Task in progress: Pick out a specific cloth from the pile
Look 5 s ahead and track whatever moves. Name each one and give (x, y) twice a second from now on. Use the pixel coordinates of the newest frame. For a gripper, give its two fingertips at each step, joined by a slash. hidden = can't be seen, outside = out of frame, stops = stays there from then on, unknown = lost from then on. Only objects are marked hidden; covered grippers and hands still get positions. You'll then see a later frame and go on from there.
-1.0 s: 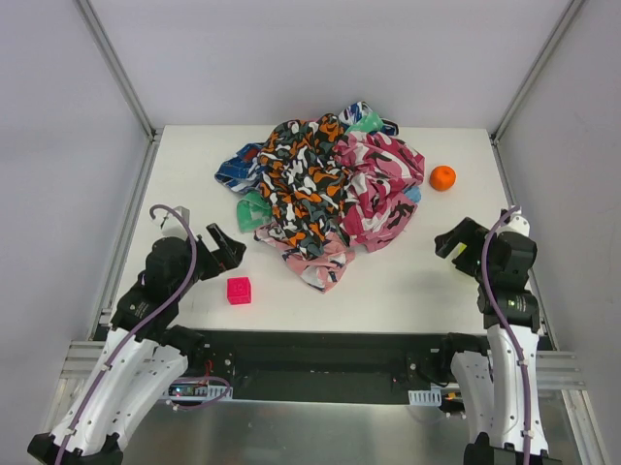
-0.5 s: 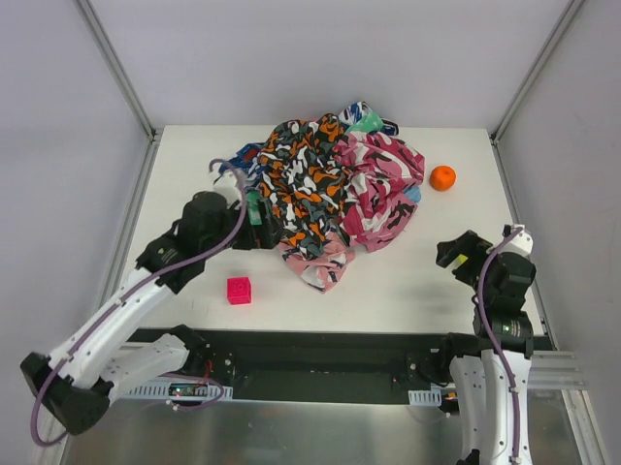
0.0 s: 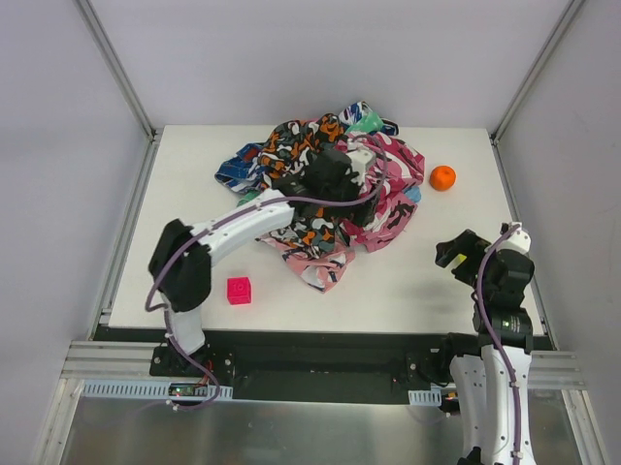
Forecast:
light blue cloth: (406, 194) hidden hidden hidden (341, 160) (298, 173) (299, 177) (300, 176) (308, 171) (359, 154) (430, 218)
magenta camouflage cloth: (377, 188) (377, 188) (376, 182) (366, 174) (322, 154) (290, 157) (286, 159) (284, 160) (284, 161) (281, 163) (288, 167)
orange and black camouflage cloth: (303, 181) (303, 181) (302, 179) (294, 173) (257, 151) (233, 141) stops
pale pink patterned cloth: (312, 256) (312, 256) (312, 255) (306, 251) (269, 234) (234, 225) stops
green cloth: (296, 176) (296, 176) (296, 176) (302, 175) (324, 168) (312, 163) (311, 163) (311, 163) (311, 163) (307, 168) (315, 160)
dark blue and white patterned cloth: (294, 150) (294, 150) (294, 150) (296, 148) (310, 137) (345, 136) (345, 136) (345, 136) (345, 136) hidden (346, 137)
left gripper: (357, 202)/(365, 226) (378, 188)/(393, 244) (373, 191)/(381, 232) (346, 185)/(356, 204) (277, 156)/(286, 159) (247, 162)/(257, 157) (249, 169)/(260, 162) (254, 172)/(266, 164) (254, 173)/(266, 166) stops
right gripper: (438, 262)/(454, 275) (437, 263)/(453, 276) (437, 263)/(453, 276) (436, 263)/(452, 276) (422, 254)/(440, 267) (362, 220)/(386, 227) (305, 187)/(323, 197) (308, 182)/(313, 189) (317, 157)/(321, 163) (383, 89)/(387, 95) (416, 132)/(419, 138)

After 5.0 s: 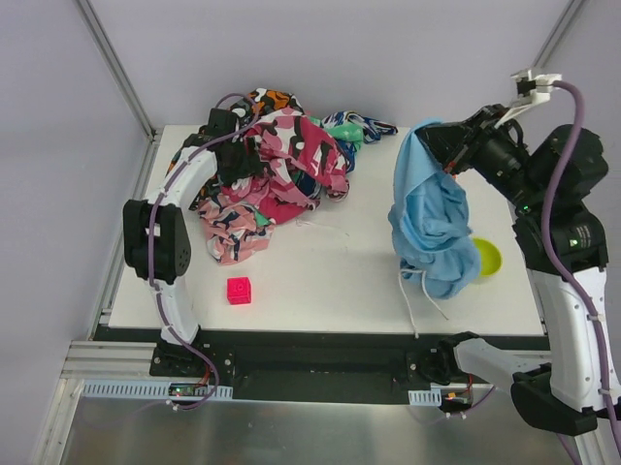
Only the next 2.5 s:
light blue cloth: (432, 218) (392, 228) (389, 254) (389, 266) (388, 261) (388, 261)
magenta camouflage cloth: (288, 167) (293, 175) stops
green cloth: (314, 161) (327, 147) (331, 143) stops
left gripper: (250, 177)/(263, 169) (254, 147)/(265, 174) (257, 164)/(267, 201) (251, 200)/(263, 238) (239, 205)/(256, 243) (229, 203)/(247, 240)
right gripper: (416, 131)/(419, 137) (413, 172)/(416, 177) (403, 216)/(407, 221) (397, 263)/(401, 270) (404, 229)/(424, 241) (454, 247)/(474, 262)

